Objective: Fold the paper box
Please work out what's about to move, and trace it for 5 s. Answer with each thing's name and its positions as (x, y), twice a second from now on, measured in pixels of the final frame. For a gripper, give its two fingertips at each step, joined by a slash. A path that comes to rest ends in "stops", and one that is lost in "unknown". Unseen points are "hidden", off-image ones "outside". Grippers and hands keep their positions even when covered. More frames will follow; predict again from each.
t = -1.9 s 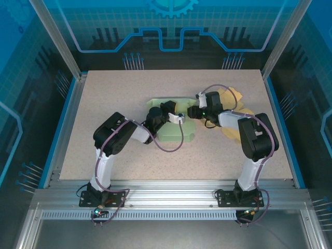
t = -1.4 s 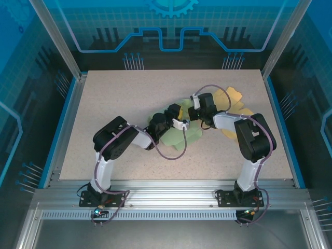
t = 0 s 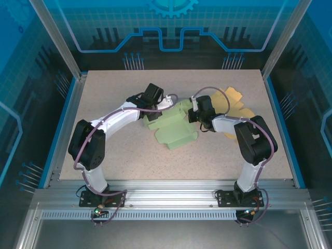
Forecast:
green paper box: (173, 123) (176, 121) (178, 119) (178, 118) (176, 117) (174, 117) (174, 117) (175, 117) (174, 117) (172, 118) (176, 121)
robot's left gripper: (155, 107)/(158, 113) (159, 107)/(159, 107) (164, 103)/(164, 103) (163, 103)/(163, 103) (159, 100)/(159, 101) (159, 101)/(159, 101) (159, 101)/(159, 101) (160, 101)/(160, 101) (161, 101)/(160, 101) (169, 98)/(169, 111) (141, 82)/(161, 92)
robot's right gripper: (191, 111)/(191, 111) (189, 113)/(191, 112) (193, 108)/(197, 108) (202, 110)/(206, 111) (195, 107)/(199, 107) (192, 107)/(197, 107) (188, 111)/(193, 110) (184, 110)/(189, 109) (184, 106)/(186, 106) (183, 106)/(183, 106) (189, 109)/(189, 109)

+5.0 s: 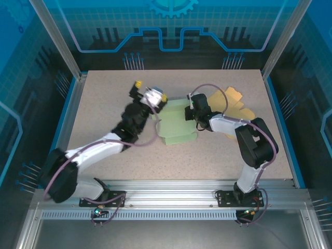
green paper box: (176, 121) (175, 121) (174, 121) (173, 122) (172, 123) stops
robot's left gripper: (142, 83)/(161, 93) (136, 100)/(153, 101) (142, 106)/(158, 106) (149, 102)/(165, 102) (132, 117)/(148, 113) (145, 128)/(157, 123) (155, 117)/(162, 115) (160, 115)/(167, 114) (147, 113)/(155, 115) (131, 107)/(139, 106) (148, 112)/(155, 114)

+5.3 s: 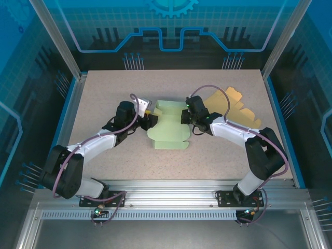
green paper box: (170, 125) (168, 124) (164, 122) (161, 119) (158, 117) (156, 115) (157, 118) (164, 129) (167, 133) (166, 134) (164, 132)
robot's left gripper: (151, 113)/(157, 116) (154, 111)/(157, 114) (155, 103)/(157, 104) (149, 100)/(149, 100) (149, 105)/(150, 105) (146, 95)/(146, 95) (147, 98)/(158, 99) (133, 108)/(146, 107) (131, 125)/(144, 123) (146, 126)/(154, 125) (149, 125)/(155, 125)
robot's right gripper: (185, 114)/(186, 114) (184, 115)/(184, 115) (182, 118)/(182, 118) (176, 116)/(176, 116) (180, 106)/(180, 106) (174, 106)/(174, 106) (173, 108)/(174, 108) (178, 117)/(178, 116) (179, 121)/(180, 121) stops

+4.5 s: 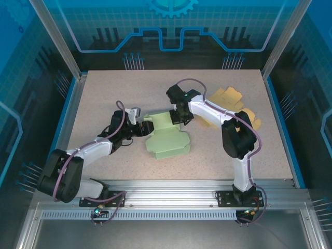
green paper box: (166, 134) (164, 132) (162, 131) (159, 130) (157, 131) (154, 129) (151, 127) (149, 127) (148, 128) (151, 130) (158, 132)
robot's left gripper: (145, 126)/(154, 125) (149, 125)/(155, 125) (149, 120)/(151, 121) (147, 115)/(148, 115) (142, 121)/(142, 121) (140, 121)/(141, 121) (136, 120)/(137, 121) (134, 128)/(137, 129) (134, 127)/(135, 127) (131, 122)/(142, 125) (128, 117)/(142, 118)
robot's right gripper: (178, 121)/(179, 121) (178, 122)/(178, 122) (178, 123)/(178, 123) (176, 122)/(177, 122) (172, 124)/(172, 124) (170, 125)/(170, 125) (166, 124)/(167, 124) (166, 125)/(166, 125) (165, 126)/(165, 126) (165, 126)/(165, 126) (169, 125)/(169, 125)

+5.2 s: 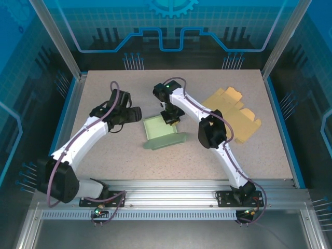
green paper box: (162, 132) (173, 132) (167, 132) (167, 133) (167, 132) (176, 131) (184, 129) (188, 129) stops
robot's left gripper: (124, 116)/(137, 114) (120, 114)/(135, 112) (120, 116)/(134, 114) (119, 113)/(132, 110) (135, 135)/(143, 134) (154, 146)/(161, 146) (171, 144)/(178, 146) (166, 106)/(172, 113) (178, 107)/(180, 116) (182, 110)/(183, 119) (179, 100)/(180, 110)
robot's right gripper: (174, 125)/(174, 124) (183, 124)/(183, 124) (170, 124)/(174, 117) (166, 118)/(171, 108) (187, 100)/(203, 94) (206, 115)/(229, 114) (213, 116)/(236, 118) (205, 134)/(221, 134) (204, 134)/(218, 135) stops

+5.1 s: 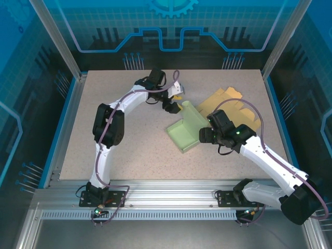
green paper box: (188, 128) (188, 128) (193, 125) (185, 126) (182, 121) (177, 119) (175, 118) (175, 117) (176, 111) (174, 108) (173, 105)
robot's left gripper: (181, 100)/(182, 110) (186, 108)/(186, 113) (183, 114)/(183, 114) (171, 113)/(171, 113) (162, 116)/(162, 116) (159, 113)/(159, 113) (159, 111)/(159, 111) (158, 110)/(158, 110) (161, 108)/(161, 109) (160, 101)/(160, 101) (159, 97)/(159, 97)
robot's right gripper: (203, 135)/(216, 135) (203, 135)/(216, 135) (206, 131)/(219, 132) (202, 123)/(214, 122) (198, 120)/(208, 117) (191, 118)/(200, 114) (190, 108)/(199, 104) (189, 106)/(194, 104) (191, 108)/(192, 108) (187, 101)/(188, 101) (184, 92)/(184, 92)

